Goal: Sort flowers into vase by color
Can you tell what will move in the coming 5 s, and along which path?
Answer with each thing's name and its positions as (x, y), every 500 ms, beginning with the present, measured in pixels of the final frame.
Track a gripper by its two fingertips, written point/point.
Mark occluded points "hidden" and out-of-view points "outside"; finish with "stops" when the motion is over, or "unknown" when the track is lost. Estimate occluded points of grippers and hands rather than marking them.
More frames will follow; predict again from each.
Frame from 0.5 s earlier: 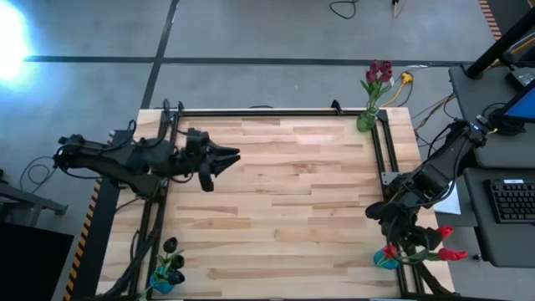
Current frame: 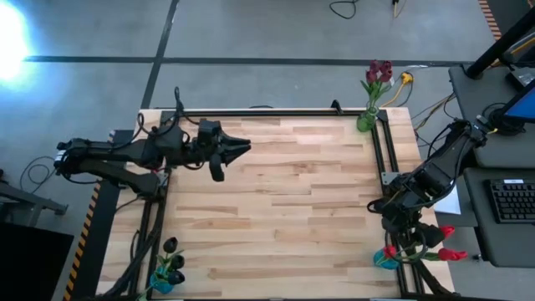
robot's left gripper: (250, 143)/(250, 146) (247, 142)/(247, 146) (244, 138)/(244, 141) (226, 148)/(226, 151) (225, 158)/(224, 162) (214, 159)/(214, 164) (204, 179)/(203, 184) (211, 180)/(210, 183) (213, 171)/(213, 174) stops
robot's right gripper: (413, 245)/(397, 235) (395, 234)/(380, 220) (346, 199)/(341, 190) (332, 159)/(332, 157) (323, 172)/(323, 170) (342, 177)/(342, 175) (343, 186)/(343, 184) (335, 181)/(335, 179) (332, 185)/(332, 183) stops

